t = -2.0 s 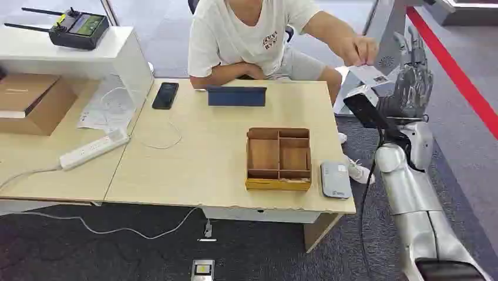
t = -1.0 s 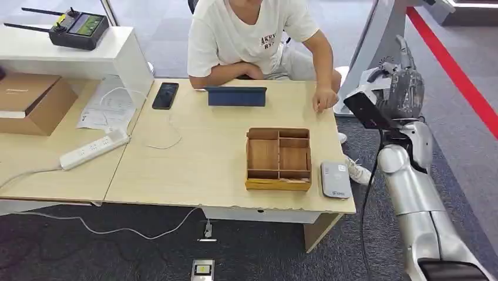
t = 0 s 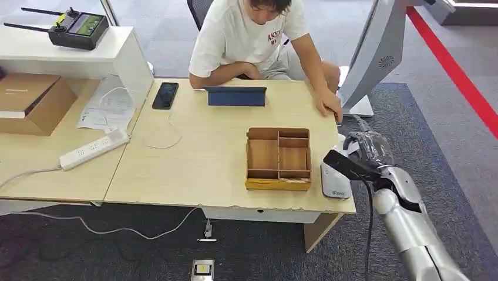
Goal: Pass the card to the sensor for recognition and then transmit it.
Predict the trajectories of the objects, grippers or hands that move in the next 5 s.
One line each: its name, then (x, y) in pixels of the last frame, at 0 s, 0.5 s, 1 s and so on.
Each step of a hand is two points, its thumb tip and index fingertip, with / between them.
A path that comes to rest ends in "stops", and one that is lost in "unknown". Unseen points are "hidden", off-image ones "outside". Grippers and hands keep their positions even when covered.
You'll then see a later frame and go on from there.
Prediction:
white card: (348, 147) (342, 157) (335, 166) (333, 170) (332, 170) (337, 129) (342, 87) (340, 67) (323, 87) (316, 104) (317, 106)
robot hand: (346, 147)/(345, 145) (341, 155)/(340, 154) (337, 164)/(335, 162) (334, 167)/(332, 166) (334, 168)/(331, 166) (337, 126)/(335, 125) (341, 85)/(339, 83) (341, 65)/(339, 63) (342, 67)/(345, 43) (327, 85)/(341, 49) (315, 126)/(325, 89)
human hand on the right: (324, 115)/(339, 122) (321, 106)/(335, 112) (317, 98)/(331, 102) (315, 95)/(329, 98) (315, 95)/(330, 98) (319, 84)/(335, 83) (323, 73)/(340, 69) (329, 64)/(340, 60) (322, 80)/(329, 80) (321, 93)/(329, 96) (324, 94)/(333, 97)

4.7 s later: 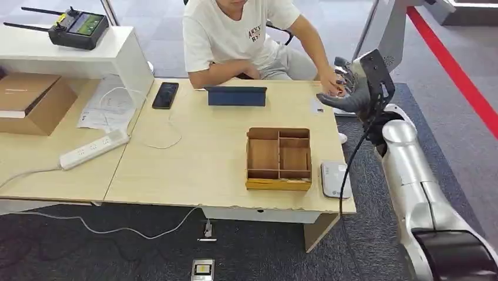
robot hand: (317, 95)/(335, 61) (314, 147)/(319, 108) (310, 189)/(306, 146) (307, 191)/(310, 150) (303, 188)/(311, 146) (297, 189)/(305, 145) (292, 189)/(299, 141) (288, 192)/(289, 147) (284, 194)/(280, 153) (284, 193)/(282, 152) (289, 195)/(288, 157)

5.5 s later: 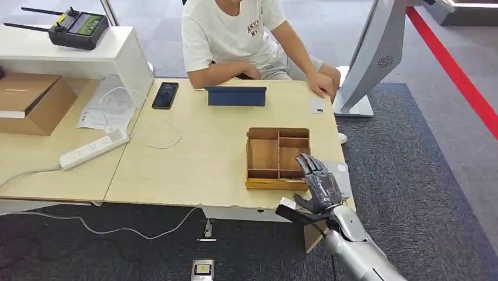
robot hand: (295, 196)/(295, 157) (296, 192)/(297, 153) (296, 189)/(299, 150) (301, 177)/(300, 165) (306, 158)/(303, 154) (311, 137)/(306, 136) (311, 133)/(307, 123) (303, 154)/(303, 117) (298, 180)/(294, 139) (296, 194)/(289, 157) (294, 201)/(286, 164)

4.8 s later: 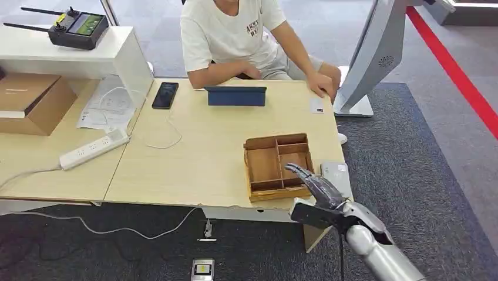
tan card: (300, 187) (300, 187) (300, 187) (300, 187) (300, 187) (300, 187) (300, 187) (297, 186) (297, 177) (299, 157) (300, 133)
robot hand: (295, 200)/(286, 167) (293, 201)/(286, 159) (294, 205)/(285, 165) (297, 207)/(288, 168) (300, 208)/(291, 169) (299, 204)/(291, 168) (298, 201)/(290, 166) (298, 192)/(293, 177) (299, 179)/(295, 175) (302, 158)/(297, 153) (308, 130)/(301, 126)
human hand on the right: (322, 96)/(331, 97) (322, 96)/(331, 97) (322, 96)/(331, 97) (322, 96)/(331, 97) (322, 96)/(331, 97) (322, 96)/(331, 97) (322, 96)/(331, 97) (322, 96)/(331, 97) (320, 93)/(330, 94) (315, 83)/(329, 88) (297, 70)/(317, 85)

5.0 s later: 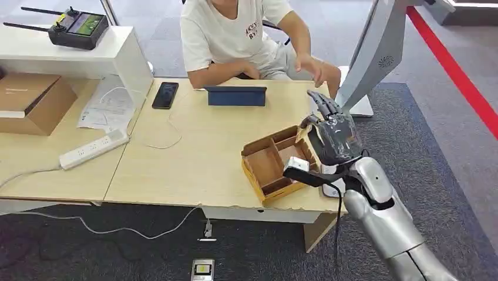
wooden compartment tray: (280, 165) (280, 165) (279, 163) (274, 158) (273, 151) (274, 148) (281, 144) stops
tan card: (300, 133) (293, 106) (285, 99) (279, 114) (282, 115) (285, 111) (295, 109) (306, 139) (302, 153) (300, 160) (299, 161)
robot hand: (308, 130)/(301, 126) (298, 104)/(291, 101) (289, 95)/(287, 87) (285, 103)/(301, 68) (330, 88)/(351, 70) (456, 133)/(465, 95) (486, 182)/(496, 160) outside outside outside outside
human hand on the right: (297, 70)/(317, 85) (279, 90)/(301, 95) (282, 99)/(288, 105) (278, 120)/(282, 129) (281, 123)/(284, 135) (283, 119)/(286, 130) (294, 115)/(296, 128) (311, 138)/(319, 142) (299, 150)/(309, 154) (293, 159)/(304, 163) (290, 161)/(303, 165)
human hand on the left: (254, 71)/(260, 78) (252, 71)/(257, 78) (251, 71)/(257, 78) (251, 71)/(256, 78) (256, 70)/(262, 77) (268, 66)/(273, 72) (273, 67)/(278, 73) stops

